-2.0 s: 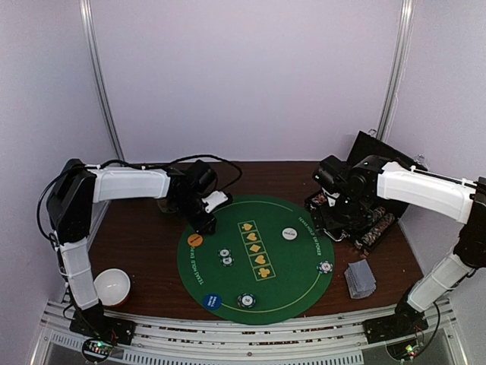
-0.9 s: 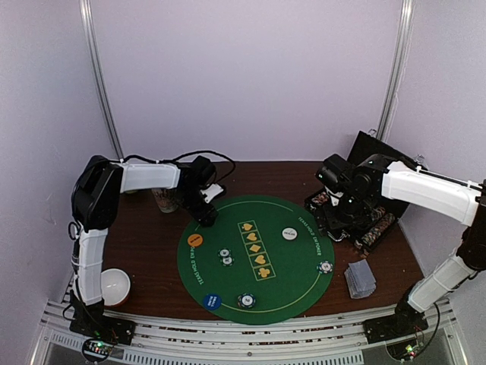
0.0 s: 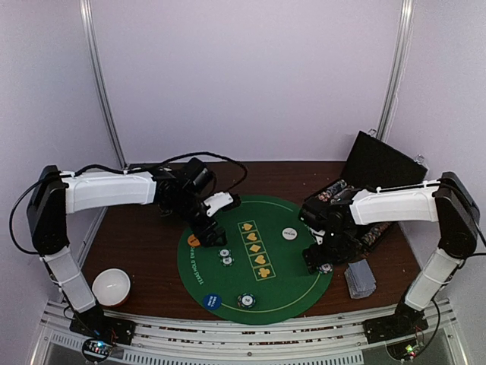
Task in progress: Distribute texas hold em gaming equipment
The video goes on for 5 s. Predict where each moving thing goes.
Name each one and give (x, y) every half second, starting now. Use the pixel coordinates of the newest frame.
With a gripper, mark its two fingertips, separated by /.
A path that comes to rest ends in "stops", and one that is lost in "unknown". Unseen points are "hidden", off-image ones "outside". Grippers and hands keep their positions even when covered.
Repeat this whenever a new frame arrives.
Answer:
green poker chip: (224, 253) (224, 253) hidden hidden hidden hidden hidden hidden hidden hidden (185, 252)
left gripper: (207, 246)/(226, 243) (207, 249)/(227, 246) (211, 265)/(231, 265) (213, 272)/(232, 272) (213, 269)/(231, 268) (213, 266)/(230, 265) (212, 263)/(229, 262) (205, 264)/(223, 263) (187, 258)/(201, 256) (180, 255)/(192, 251) (180, 249)/(194, 244)
right gripper: (309, 272)/(319, 268) (305, 275)/(316, 271) (307, 269)/(318, 268) (309, 266)/(319, 266) (309, 266)/(319, 266) (309, 267)/(319, 267) (310, 268)/(320, 267) (310, 268)/(320, 267) (311, 267)/(320, 267) (312, 270)/(325, 266) (314, 273)/(330, 267)

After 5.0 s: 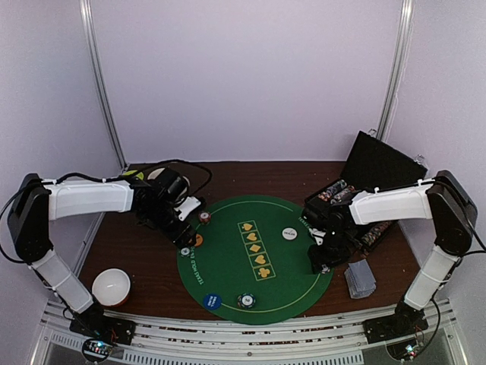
blue and white poker chip stack: (325, 267) (302, 267) (245, 266) (227, 266) (225, 265) (225, 265) (225, 265) hidden hidden hidden hidden
left gripper: (181, 248)/(194, 243) (174, 236)/(188, 230) (160, 213)/(172, 205) (159, 208)/(173, 196) (166, 211)/(183, 199) (194, 255)/(215, 253) (208, 274)/(227, 275) (209, 270)/(227, 271) (198, 254)/(213, 253) (172, 241)/(184, 240) (172, 246)/(183, 245)
right gripper: (314, 273)/(330, 267) (294, 272)/(308, 266) (238, 271)/(251, 264) (222, 265)/(235, 259) (224, 256)/(236, 250) (284, 236)/(294, 236) (303, 234)/(313, 236) (303, 237)/(313, 238) (303, 239)/(313, 240) (309, 244)/(319, 244) (312, 245)/(321, 245)

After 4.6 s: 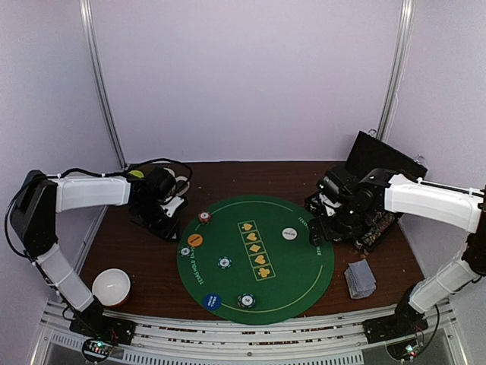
left gripper: (167, 240)/(178, 240) (173, 247)/(184, 246) (179, 253)/(189, 252) (180, 256)/(192, 254) (193, 256)/(208, 252) (209, 264)/(224, 262) (214, 266)/(230, 264) (212, 264)/(227, 261) (209, 263)/(224, 262) (214, 266)/(228, 266) (214, 269)/(226, 271)

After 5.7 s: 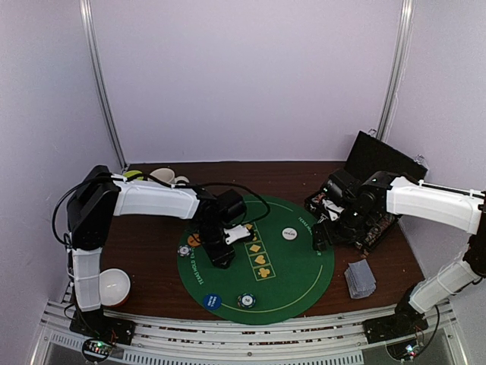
left gripper: (216, 266)/(229, 267) (219, 269)/(233, 269) (222, 272)/(236, 273) (220, 272)/(234, 273) (219, 270)/(233, 271) (219, 269)/(232, 270) (218, 276)/(233, 277) (218, 283)/(234, 284) (218, 280)/(234, 281) (218, 277)/(234, 278) (216, 272)/(231, 272)

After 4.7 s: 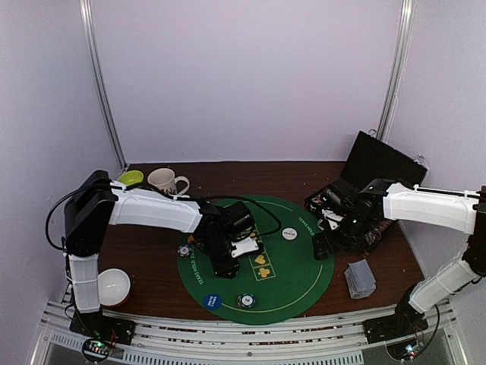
green poker chip: hidden hidden (229, 272) hidden hidden hidden hidden hidden hidden hidden (145, 217)
left gripper: (217, 276)/(233, 277) (215, 268)/(230, 268) (198, 250)/(211, 250) (192, 251)/(204, 252) (213, 274)/(228, 275) (217, 276)/(232, 276) (214, 268)/(229, 269) (204, 255)/(217, 255) (179, 247)/(191, 247) (164, 235)/(174, 235) (141, 216)/(155, 216)

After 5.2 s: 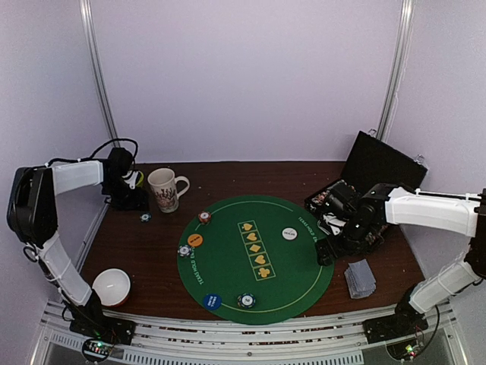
left gripper: (133, 210)/(148, 209) (137, 217)/(153, 216) (137, 219)/(150, 218) (135, 221)/(149, 221) (135, 224)/(149, 223) (138, 223)/(152, 222) (139, 223)/(152, 223) (140, 224)/(153, 223) (143, 229)/(155, 229) (149, 236)/(159, 235) (160, 244)/(171, 243)

